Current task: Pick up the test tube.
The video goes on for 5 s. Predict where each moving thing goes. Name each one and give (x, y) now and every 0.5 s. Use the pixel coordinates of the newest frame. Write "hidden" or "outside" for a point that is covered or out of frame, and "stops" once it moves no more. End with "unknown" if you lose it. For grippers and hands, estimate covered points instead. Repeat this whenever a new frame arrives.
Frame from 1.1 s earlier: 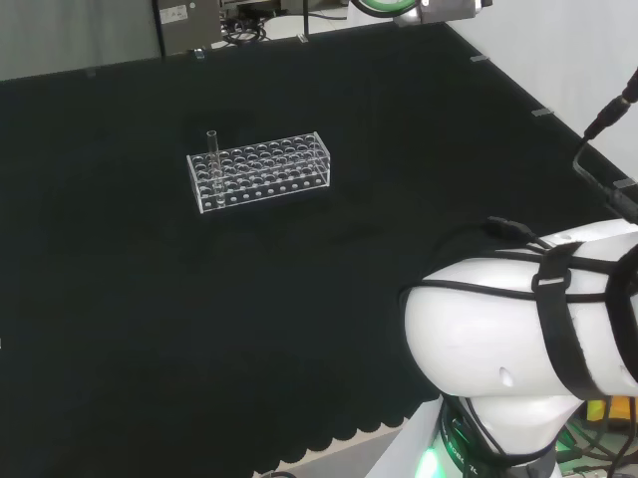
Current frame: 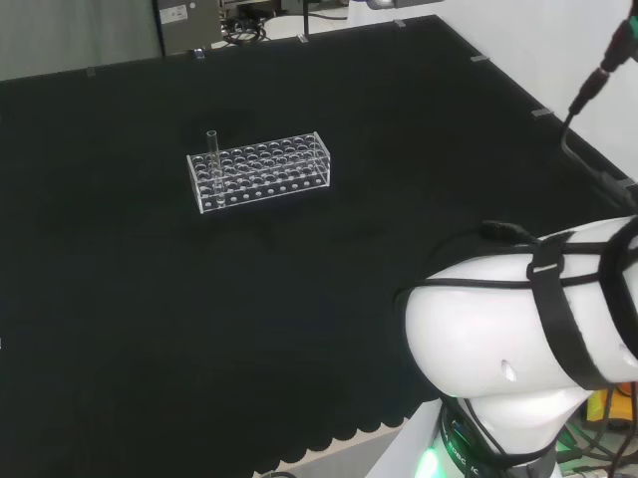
robot's hand: outside outside (230, 21) (212, 48) (202, 88) (201, 113) (204, 130) (208, 133) (211, 132) (212, 139) (209, 145)

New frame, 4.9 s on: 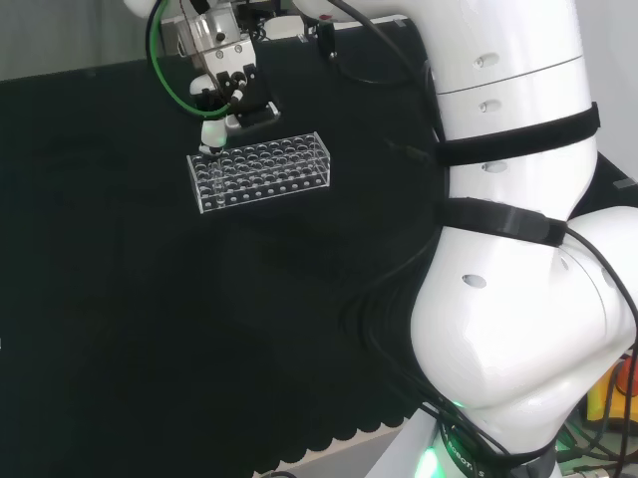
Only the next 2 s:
clear glass test tube: (216, 169) (216, 169) (217, 169) (216, 164) (214, 156)
robot's hand: (209, 144) (207, 149) (196, 151) (207, 146) (210, 132)

